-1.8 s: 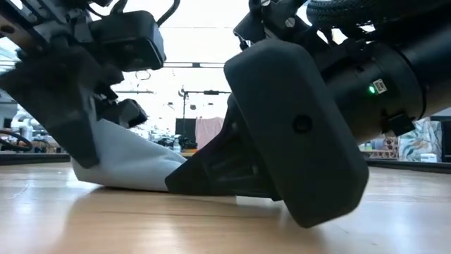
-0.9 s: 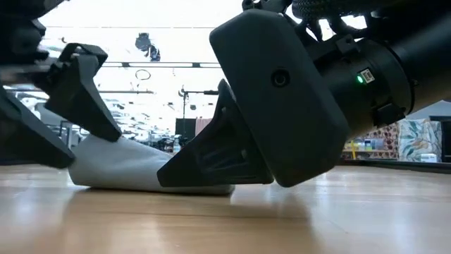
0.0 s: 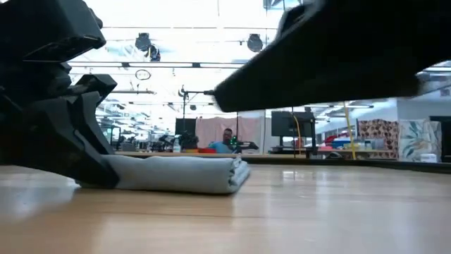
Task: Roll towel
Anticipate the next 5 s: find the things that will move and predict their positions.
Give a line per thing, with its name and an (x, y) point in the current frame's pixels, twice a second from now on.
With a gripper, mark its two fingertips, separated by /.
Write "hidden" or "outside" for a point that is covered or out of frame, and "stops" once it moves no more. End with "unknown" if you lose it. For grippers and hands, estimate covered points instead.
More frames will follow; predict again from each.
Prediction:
grey towel: (162, 174) (146, 176) (137, 175) (138, 170) (142, 168) (134, 168) (130, 168) (134, 166) (138, 165) (145, 167) (159, 166)
robot's left gripper: (109, 185)/(105, 189) (84, 181)/(79, 182) (86, 175)/(82, 174) (98, 173)/(84, 172) (112, 111)/(67, 109) (111, 159)/(73, 176) (93, 172)/(87, 172) (103, 147)/(98, 143) (100, 160)/(96, 157) (124, 168)/(111, 160) (111, 150)/(54, 142)
robot's right gripper: (209, 129)/(214, 116) (172, 161)/(196, 142) (170, 206)/(191, 187) (173, 208)/(181, 205) (188, 221)/(193, 222) (190, 228)/(195, 227) (216, 204)/(219, 181) (186, 170)/(197, 139) (192, 197)/(200, 168) (194, 204)/(198, 200) (207, 214)/(210, 214)

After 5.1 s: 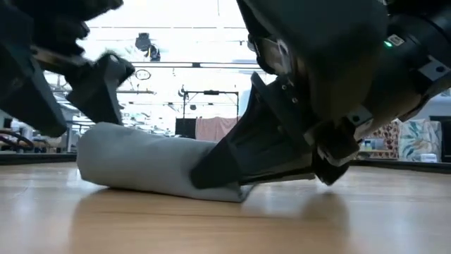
grey towel: (162, 166) (166, 166) (170, 167) (159, 168) (168, 171) (164, 175) (168, 171) (175, 173) (176, 175) (148, 175) (147, 170)
robot's left gripper: (118, 136)/(59, 134) (118, 154)/(67, 180) (112, 178)/(102, 184) (77, 186)/(66, 185) (103, 178)/(96, 174) (123, 175)/(116, 171) (130, 160)/(80, 143) (135, 105)/(78, 125) (157, 149)/(112, 186) (118, 183)/(112, 186) (80, 184)/(72, 182)
robot's right gripper: (207, 215)/(209, 216) (197, 223)/(200, 224) (194, 219)/(199, 220) (238, 136)/(241, 132) (183, 154)/(201, 139) (211, 208)/(222, 193) (216, 247)/(230, 230) (221, 243)/(227, 237) (221, 243)/(227, 237) (223, 230)/(229, 221) (225, 126)/(231, 114)

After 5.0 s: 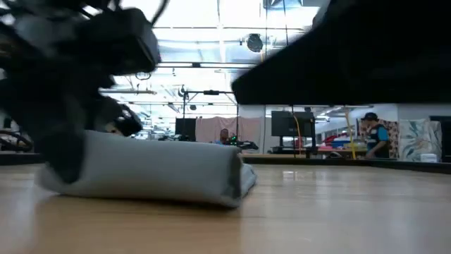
grey towel: (147, 170) (186, 166) (176, 168) (173, 167) (170, 166) (168, 166) (167, 166) (163, 166) (154, 167) (147, 168) (145, 168)
robot's left gripper: (80, 184)/(72, 182) (142, 176)/(139, 173) (138, 180)/(129, 178) (125, 183)/(122, 183) (106, 190)/(82, 189) (108, 116)/(71, 119) (133, 144)/(96, 170) (96, 180)/(91, 182) (77, 196)/(70, 197) (72, 194)/(66, 193) (81, 192)/(76, 190)
robot's right gripper: (225, 126)/(231, 114) (217, 168)/(228, 152) (213, 193)/(220, 185) (215, 193)/(226, 169) (213, 206)/(218, 201) (216, 226)/(221, 225) (207, 231)/(212, 231) (202, 228)/(207, 227) (241, 175)/(242, 171) (196, 184)/(205, 157) (178, 189)/(184, 168)

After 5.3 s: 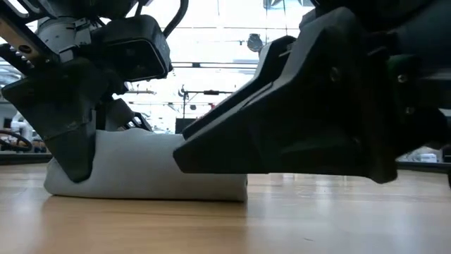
grey towel: (147, 167) (147, 167) (144, 168) (142, 169) (144, 167) (135, 169) (126, 171) (123, 170) (119, 167) (123, 166) (125, 167)
robot's left gripper: (81, 192)/(76, 190) (84, 192)/(78, 190) (84, 193)/(76, 191) (90, 192)/(74, 187) (115, 114)/(97, 109) (82, 122)/(49, 129) (81, 155)/(48, 167) (61, 181)/(56, 183) (57, 137)/(55, 137) (75, 152)/(75, 152) (79, 153)/(78, 153)
robot's right gripper: (176, 179)/(184, 157) (183, 183)/(194, 154) (193, 200)/(202, 169) (194, 221)/(204, 206) (193, 227)/(198, 226) (175, 233)/(182, 236) (170, 227)/(176, 231) (171, 185)/(182, 193) (200, 139)/(195, 114) (178, 177)/(180, 147) (180, 184)/(183, 157)

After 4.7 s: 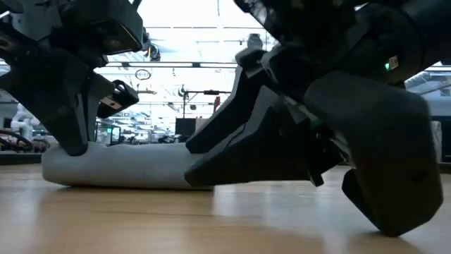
grey towel: (127, 167) (124, 167) (124, 164) (110, 163) (109, 163) (96, 164) (83, 159) (92, 158) (89, 164) (85, 165) (83, 166)
robot's left gripper: (83, 153)/(82, 152) (76, 155)/(75, 155) (92, 154)/(88, 154) (104, 94)/(70, 83) (88, 137)/(38, 144) (51, 165)/(44, 167) (22, 137)/(14, 136) (46, 151)/(40, 150) (42, 165)/(37, 164) (33, 166)/(28, 165) (29, 167)/(21, 165)
robot's right gripper: (186, 191)/(187, 162) (180, 178)/(185, 152) (183, 205)/(187, 196) (188, 228)/(192, 229) (176, 214)/(182, 220) (175, 179)/(182, 188) (192, 122)/(182, 104) (166, 143)/(163, 117) (157, 178)/(152, 153) (148, 168)/(147, 149) (144, 165)/(135, 139)

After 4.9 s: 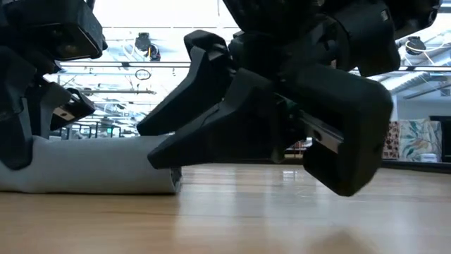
grey towel: (83, 166) (82, 166) (83, 166) (94, 164) (104, 161) (113, 163) (110, 162) (112, 164) (107, 162) stops
robot's left gripper: (30, 167)/(22, 165) (24, 167)/(16, 166) (24, 167)/(16, 166) (42, 165)/(29, 163) (87, 100)/(50, 77) (79, 135)/(29, 149) (93, 117)/(47, 140) (70, 170)/(61, 175) (62, 173)/(52, 178) (61, 172)/(51, 176) (67, 169)/(57, 173)
robot's right gripper: (148, 172)/(139, 146) (140, 159)/(130, 134) (146, 173)/(137, 153) (148, 206)/(145, 190) (151, 211)/(155, 210) (154, 213)/(158, 219) (156, 212)/(161, 219) (161, 193)/(165, 198) (176, 145)/(170, 124) (163, 171)/(170, 146) (161, 175)/(163, 173)

